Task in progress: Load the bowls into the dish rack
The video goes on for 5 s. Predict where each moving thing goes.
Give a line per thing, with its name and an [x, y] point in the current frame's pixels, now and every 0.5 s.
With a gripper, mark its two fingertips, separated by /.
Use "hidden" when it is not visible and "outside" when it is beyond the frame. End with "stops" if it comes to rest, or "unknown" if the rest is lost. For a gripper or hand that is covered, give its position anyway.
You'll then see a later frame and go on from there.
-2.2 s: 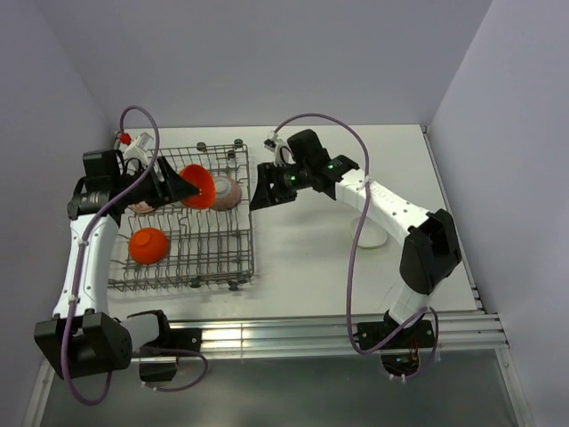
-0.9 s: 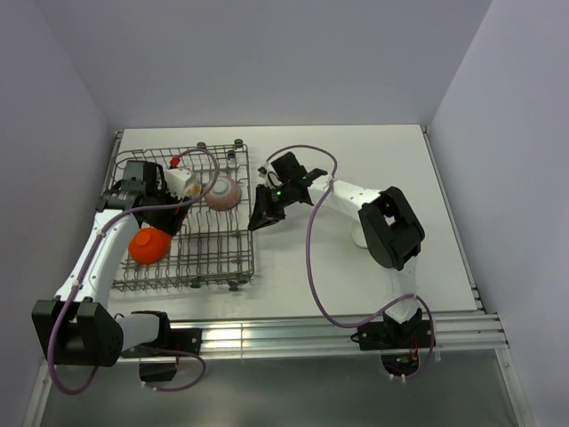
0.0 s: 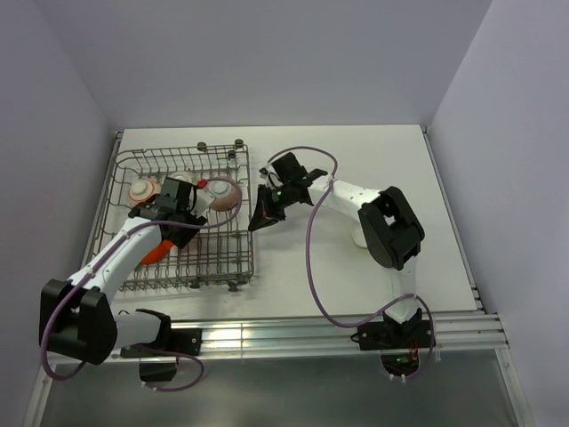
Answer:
orange bowl: [176, 236] [182, 242] [185, 247] [186, 249] stops
robot's left gripper: [164, 224]/[181, 239] [169, 229]/[185, 245] [170, 234]/[191, 257] [171, 235]/[191, 258] [173, 237]/[194, 260] [172, 238]/[193, 262] [178, 218]/[203, 239] [186, 195]/[213, 210] [208, 198]/[230, 211] [211, 192]/[234, 203] [210, 197]/[233, 208]
robot's right gripper: [250, 229]/[250, 229] [250, 229]/[250, 229] [250, 230]/[250, 230] [250, 230]/[250, 230] [250, 229]/[250, 229] [250, 229]/[250, 229] [246, 228]/[257, 230] [260, 221]/[279, 223] [358, 186]/[373, 186] [382, 228]/[393, 228] [376, 234]/[383, 234]

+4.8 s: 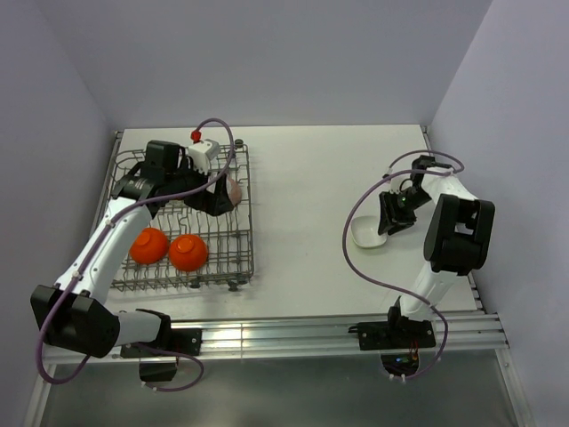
green bowl with white inside: [369, 232] [366, 230] [321, 201] [276, 173] [262, 184] [256, 191] [241, 193] [218, 195] [211, 200] [216, 209] hidden
robot's left gripper: [211, 196]/[233, 207] [209, 204]/[231, 215] [214, 199]/[236, 209] [226, 189]/[242, 196] [242, 188]/[255, 192] [244, 191]/[253, 193] [224, 191]/[235, 193] [200, 192]/[215, 200] [200, 201]/[212, 216] [210, 212]/[218, 229] [216, 218]/[222, 235]
robot's right gripper: [379, 234]/[388, 234] [378, 232]/[378, 232] [333, 182]/[333, 182] [285, 169]/[285, 169] [271, 181]/[271, 181] [264, 188]/[264, 188] [257, 194]/[270, 189] [257, 200]/[269, 200] [251, 204]/[261, 206] [247, 202]/[256, 204] [249, 208]/[250, 208]

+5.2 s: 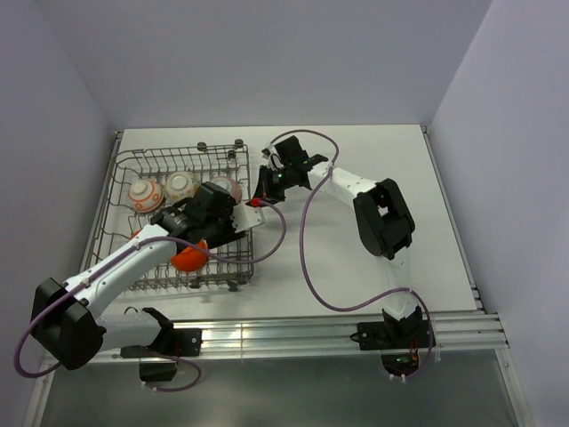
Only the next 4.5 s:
robot's left gripper: [219, 218]/[224, 235] [218, 222]/[223, 240] [218, 223]/[222, 241] [219, 224]/[223, 241] [219, 226]/[223, 243] [222, 229]/[226, 256] [222, 234]/[227, 263] [222, 215]/[237, 245] [193, 185]/[220, 199] [189, 175]/[215, 176]
robot's right gripper: [250, 208]/[250, 208] [249, 208]/[249, 208] [243, 209]/[249, 211] [245, 212]/[245, 212] [245, 212]/[245, 212] [245, 212]/[245, 212] [246, 212]/[246, 212] [244, 212]/[251, 215] [251, 212]/[271, 218] [303, 172]/[325, 175]

